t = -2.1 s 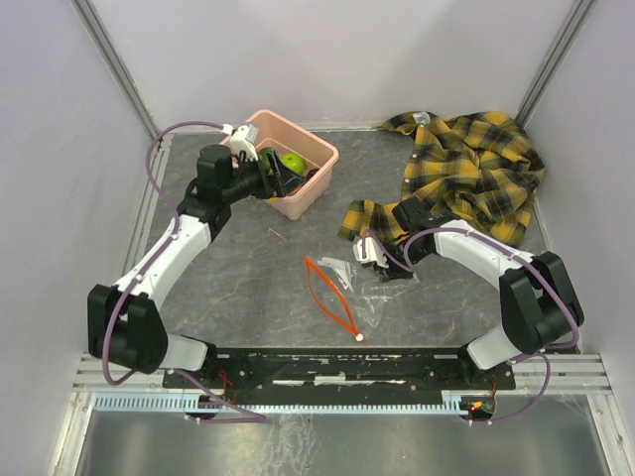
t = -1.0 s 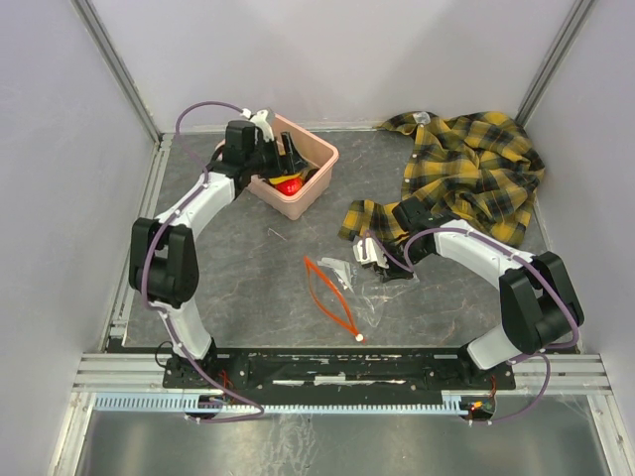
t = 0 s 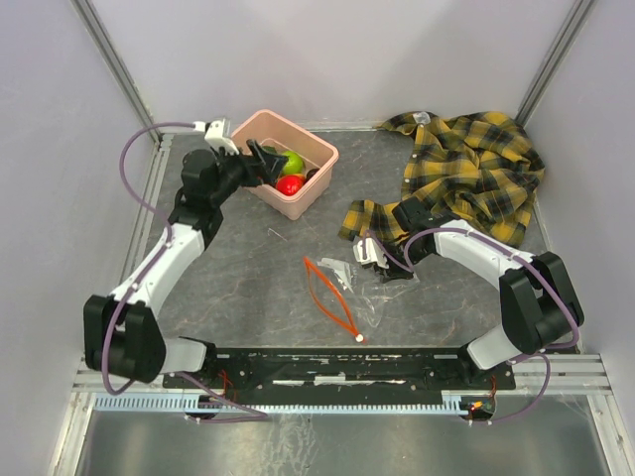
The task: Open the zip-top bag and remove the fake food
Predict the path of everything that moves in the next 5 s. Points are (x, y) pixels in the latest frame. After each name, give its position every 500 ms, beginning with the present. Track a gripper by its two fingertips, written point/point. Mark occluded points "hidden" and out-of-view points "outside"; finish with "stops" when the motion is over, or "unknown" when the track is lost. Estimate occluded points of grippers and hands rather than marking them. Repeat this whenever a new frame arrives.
brown fake kiwi: hidden hidden hidden hidden (385, 279) (396, 279) (396, 279) (388, 281) (379, 286) (372, 290) (369, 294)
robot's left gripper: (262, 159)/(286, 158) (282, 223)/(289, 222) (306, 277)/(307, 277) (318, 292)/(319, 292) (324, 287)/(328, 286) (324, 285)/(329, 285) (325, 287)/(332, 287) (328, 288)/(334, 289) (329, 289)/(335, 290) (333, 294)/(339, 296) (341, 292)/(348, 295)
robot's right gripper: (381, 281)/(381, 281) (381, 282)/(381, 282) (381, 283)/(381, 283) (380, 287)/(380, 287) (382, 303)/(377, 294) (400, 285)/(395, 271) (406, 284)/(402, 269) (401, 283)/(396, 269) (392, 287)/(390, 283) (385, 290)/(383, 284) (378, 289)/(376, 284)

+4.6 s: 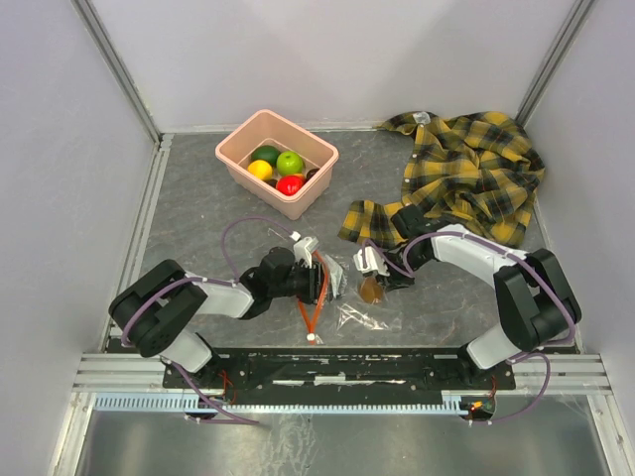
clear zip-top bag with orange zipper: (350, 297) (350, 301) (350, 305) (350, 307) (351, 311) (352, 314) (352, 315) (350, 316) (348, 319) stops
brown fake kiwi: (371, 291) (368, 295) (366, 300) (367, 303) (366, 308) (363, 314) (361, 318) (364, 314) (363, 314) (360, 315) hidden
robot's left gripper: (335, 294)/(341, 296) (342, 292)/(349, 297) (344, 295)/(352, 302) (345, 300)/(356, 310) (346, 305)/(356, 312) (349, 309)/(360, 317) (351, 310)/(362, 317) (348, 309)/(358, 317) (351, 311)/(361, 321) (351, 313)/(362, 323) (351, 316)/(362, 328)
robot's right gripper: (384, 291)/(382, 285) (375, 288)/(374, 282) (376, 296)/(375, 291) (377, 300)/(375, 294) (372, 301)/(371, 296) (372, 307)/(372, 304) (367, 308)/(368, 304) (389, 318)/(381, 298) (377, 316)/(369, 302) (370, 313)/(368, 310) (365, 315)/(365, 315)

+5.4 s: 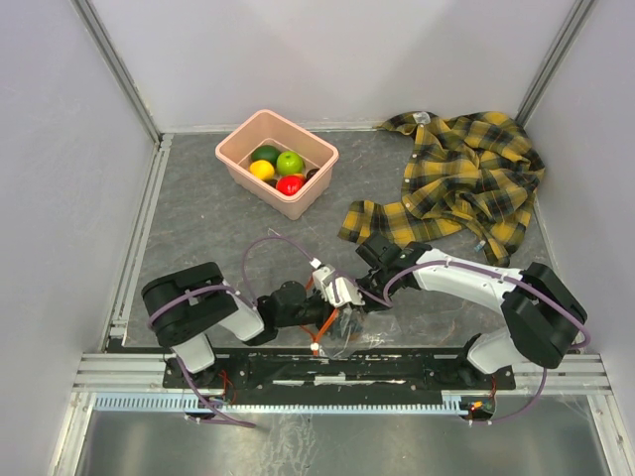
clear zip-top bag with orange zipper: (346, 320) (345, 313) (345, 308) (350, 294) (350, 294) (352, 294) (353, 295) (356, 298) stops
brown fake kiwi: hidden hidden hidden (318, 296) (312, 292) (307, 288) (303, 288) (298, 281) (296, 258) (289, 215) (278, 179)
robot's left gripper: (351, 317)/(362, 328) (336, 309)/(349, 320) (329, 297)/(342, 307) (317, 284)/(331, 292) (313, 280)/(326, 287) (305, 280)/(319, 285) (299, 279)/(314, 282) (292, 272)/(309, 276) (291, 251)/(307, 254) (284, 202)/(299, 202) (271, 165)/(284, 159)
robot's right gripper: (361, 313)/(361, 313) (363, 300)/(363, 300) (366, 293)/(366, 293) (373, 284)/(373, 284) (374, 285)/(374, 285) (375, 282)/(375, 282) (377, 281)/(377, 281) stops

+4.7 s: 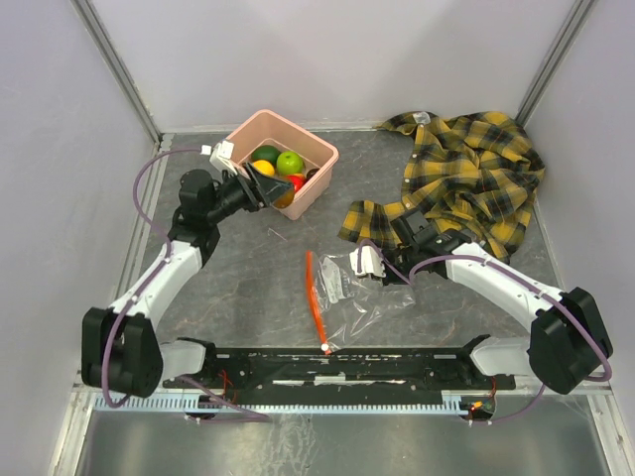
clear zip-top bag with orange zipper: (357, 298) (358, 298) (358, 297) (360, 294) (335, 281) (323, 275) stops
brown fake kiwi: (283, 195) (273, 163) (269, 168) (274, 170) stops
robot's left gripper: (280, 188)/(292, 184) (265, 153)/(280, 146) (244, 131)/(270, 120) (242, 175)/(266, 171) (253, 222)/(271, 221) (256, 231)/(272, 230) (222, 166)/(250, 171) (213, 142)/(244, 150) (219, 155)/(249, 161) (220, 159)/(250, 165) (218, 160)/(249, 166)
robot's right gripper: (380, 278)/(380, 278) (381, 278)/(381, 278) (381, 278)/(381, 278) (382, 274)/(382, 274) (364, 262)/(365, 261) (369, 257)/(377, 233) (411, 170)/(439, 135) (419, 135)/(457, 110) (425, 133)/(466, 115) (427, 147)/(467, 128) (428, 150)/(468, 132)

